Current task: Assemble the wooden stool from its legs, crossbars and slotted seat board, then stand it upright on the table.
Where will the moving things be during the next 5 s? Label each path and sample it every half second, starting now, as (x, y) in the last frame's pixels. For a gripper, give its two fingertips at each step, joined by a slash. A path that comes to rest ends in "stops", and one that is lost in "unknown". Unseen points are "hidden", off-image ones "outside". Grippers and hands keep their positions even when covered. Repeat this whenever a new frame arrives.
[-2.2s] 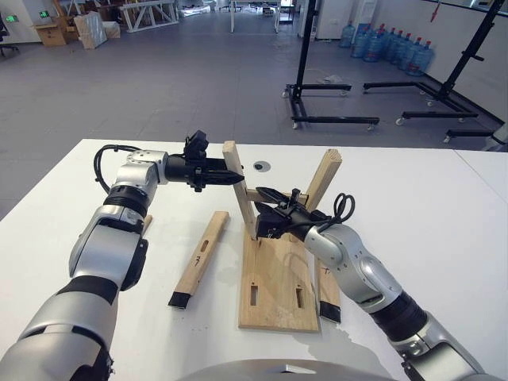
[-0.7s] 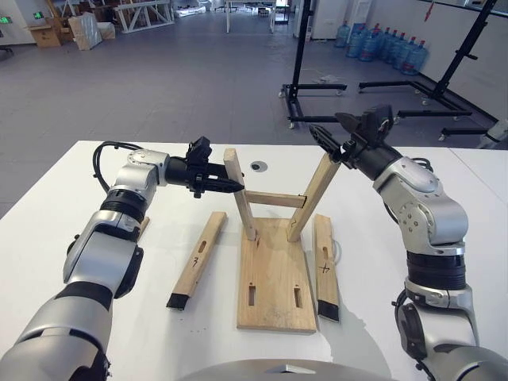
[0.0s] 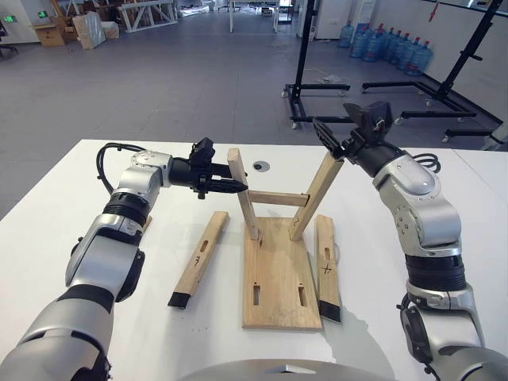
wooden stool seat with two legs and crossbar: (283, 250) (284, 250) (285, 251) (290, 250) (284, 249) (273, 248) stops
short wooden crossbar: (133, 242) (134, 241) (135, 241) hidden hidden (125, 245) hidden (125, 242) (125, 242) (124, 242) (199, 146)
left gripper: (248, 187)/(248, 175) (250, 187)/(248, 174) (253, 188)/(251, 174) (258, 187)/(257, 174) (251, 188)/(251, 174) (240, 198)/(240, 183) (229, 232)/(227, 212) (191, 226)/(186, 203) (160, 235)/(152, 221) (129, 244)/(118, 239) (202, 155)/(190, 143)
right gripper: (314, 118)/(344, 104) (245, 167)/(261, 137) (251, 181)/(260, 153) (334, 115)/(367, 103) (329, 164)/(349, 163) (312, 189)/(331, 175) (320, 168)/(342, 155) (338, 143)/(373, 141) (347, 142)/(384, 140) (356, 141)/(395, 140) (325, 109)/(362, 119)

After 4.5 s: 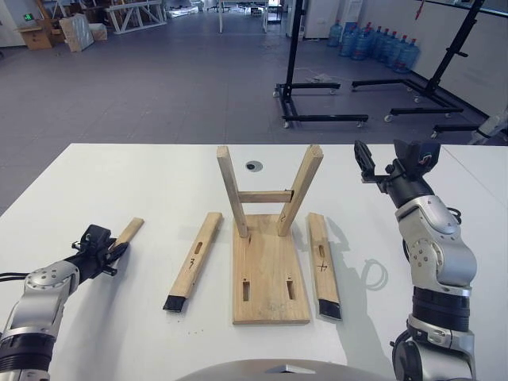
short wooden crossbar: (124, 242) (199, 146) (258, 117) (281, 125) (282, 125) (306, 144) (343, 225) (342, 224) (348, 237) (346, 227) (344, 217)
wooden leg marked 4: (323, 265) (324, 265) (324, 264) (324, 264) (324, 264) (324, 264) (324, 264) (325, 265) (329, 266) (330, 260) (337, 251)
left gripper: (129, 244)/(118, 239) (202, 155)/(190, 143) (258, 130)/(248, 112) (280, 139)/(270, 121) (281, 140)/(271, 121) (271, 149)/(252, 122) (242, 156)/(219, 133) (239, 156)/(216, 133) (238, 156)/(216, 134) (239, 157)/(217, 136) (244, 156)/(222, 134)
right gripper: (356, 141)/(395, 140) (325, 109)/(362, 119) (293, 98)/(320, 108) (284, 95)/(300, 102) (289, 92)/(300, 98) (316, 113)/(327, 118) (347, 202)/(358, 205) (342, 201)/(355, 203) (347, 214)/(361, 214) (344, 206)/(359, 206) (340, 193)/(355, 195)

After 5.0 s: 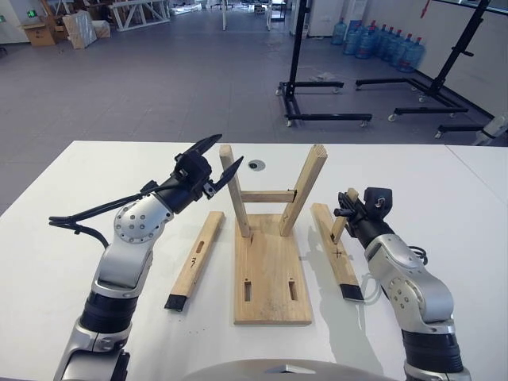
short wooden crossbar: (344, 217) (349, 217) (354, 217) (359, 217) (359, 217) (359, 217) (352, 217) (356, 217) (357, 218) (386, 161) (410, 88)
wooden leg marked 4: (337, 251) (341, 251) (344, 250) (348, 250) (348, 249) (348, 249) (348, 248) (348, 248) (348, 249) (354, 186) (348, 108)
left gripper: (244, 156)/(222, 134) (243, 156)/(222, 134) (243, 156)/(221, 134) (242, 155)/(220, 134) (241, 155)/(219, 135) (239, 155)/(218, 135) (236, 156)/(214, 137) (239, 163)/(217, 142) (240, 164)/(219, 143) (243, 163)/(224, 143) (248, 164)/(234, 146)
right gripper: (340, 193)/(355, 195) (340, 194)/(362, 197) (341, 196)/(369, 198) (345, 191)/(379, 194) (365, 164)/(403, 166) (384, 137)/(427, 139) (387, 198)/(425, 199) (321, 248)/(360, 244) (333, 253)/(360, 250) (344, 201)/(366, 200) (342, 137)/(360, 136)

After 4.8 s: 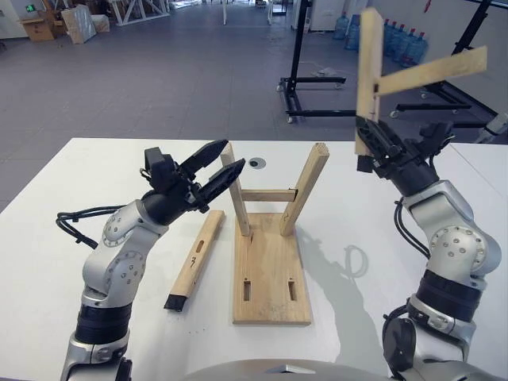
wooden stool seat with two legs and crossbar: (270, 245) (270, 245) (270, 245) (270, 245) (270, 245) (269, 245) (270, 236) (270, 229) (270, 226) (267, 225) (265, 225)
short wooden crossbar: (431, 71) (379, 112) (327, 152) (305, 175) (263, 178) (267, 240) (274, 244) (278, 247) (274, 244) (269, 242) (267, 242)
wooden leg marked 4: (368, 89) (318, 137) (268, 185) (247, 209) (204, 197) (217, 250) (226, 244) (232, 239) (226, 235) (221, 233) (220, 233)
wooden leg marked 3: (194, 261) (194, 261) (194, 261) (194, 261) (194, 261) (194, 261) (194, 261) (193, 261) (192, 261) (189, 260) (182, 258)
left gripper: (245, 160)/(229, 141) (253, 171)/(242, 154) (260, 183)/(256, 167) (262, 194)/(260, 178) (224, 194)/(222, 174) (236, 249)/(234, 229) (245, 251)/(245, 229) (247, 251)/(246, 228) (218, 238)/(204, 220) (211, 241)/(190, 226) (203, 238)/(184, 231)
right gripper: (356, 117)/(376, 120) (321, 168)/(336, 160) (286, 219)/(296, 200) (269, 242)/(278, 218) (304, 263)/(303, 238) (328, 219)/(333, 203) (320, 225)/(326, 210) (313, 229)/(320, 215) (311, 229)/(320, 216) (307, 236)/(319, 225) (304, 237)/(316, 227)

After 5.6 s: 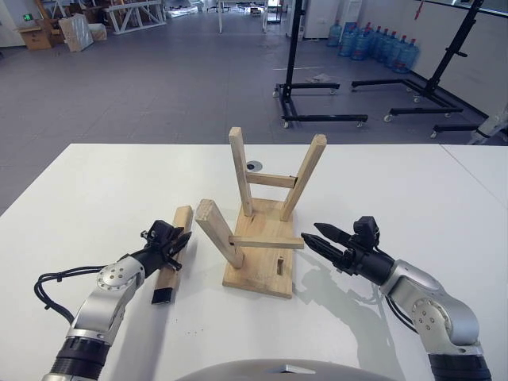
wooden leg marked 3: (173, 254) (163, 249) (161, 248) (159, 250) (159, 197) (190, 181) (229, 176) (268, 172) (287, 168) (320, 218) (318, 236)
left gripper: (191, 232)/(183, 228) (169, 193)/(149, 195) (171, 225)/(147, 226) (167, 246)/(149, 245) (168, 203)/(149, 203) (193, 193)/(177, 188) (223, 195)/(213, 185) (253, 197)/(248, 181) (243, 178)/(241, 163) (205, 172)/(195, 159) (199, 170)/(187, 157)
right gripper: (301, 233)/(314, 224) (295, 231)/(308, 219) (288, 235)/(301, 224) (285, 236)/(299, 225) (293, 222)/(308, 212) (289, 198)/(299, 189) (282, 173)/(286, 164) (275, 148)/(272, 140) (291, 146)/(291, 136) (317, 203)/(317, 187) (310, 233)/(311, 211)

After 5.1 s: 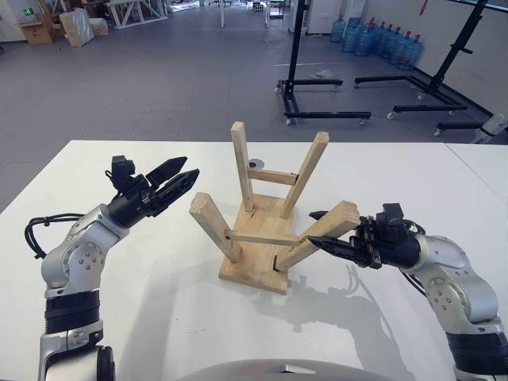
wooden stool seat with two legs and crossbar: (264, 221) (260, 221) (255, 220) (258, 215) (259, 211) (260, 206) (263, 205) stops
short wooden crossbar: (264, 237) (261, 241) (256, 237) (258, 232) (262, 227) (268, 221) (273, 218) stops
wooden leg marked 4: (215, 227) (212, 232) (208, 229) (210, 223) (216, 220) (224, 219) (230, 218) (230, 219) (234, 217) stops
wooden leg marked 3: (316, 237) (309, 241) (302, 244) (302, 235) (305, 225) (310, 215) (314, 211) stops
left gripper: (199, 170)/(187, 157) (214, 173)/(201, 156) (201, 166)/(187, 144) (205, 178)/(193, 156) (228, 194)/(218, 171) (257, 210)/(247, 187) (269, 212)/(258, 191) (269, 213)/(257, 192) (275, 212)/(258, 193) (270, 211)/(251, 195) (272, 214)/(253, 197)
right gripper: (307, 237)/(309, 214) (298, 242)/(299, 219) (291, 248)/(292, 223) (290, 239)/(291, 215) (295, 222)/(295, 193) (301, 204)/(301, 168) (320, 185)/(325, 141) (302, 217)/(305, 171) (348, 147)/(364, 103) (283, 162)/(323, 116) (273, 174)/(303, 133)

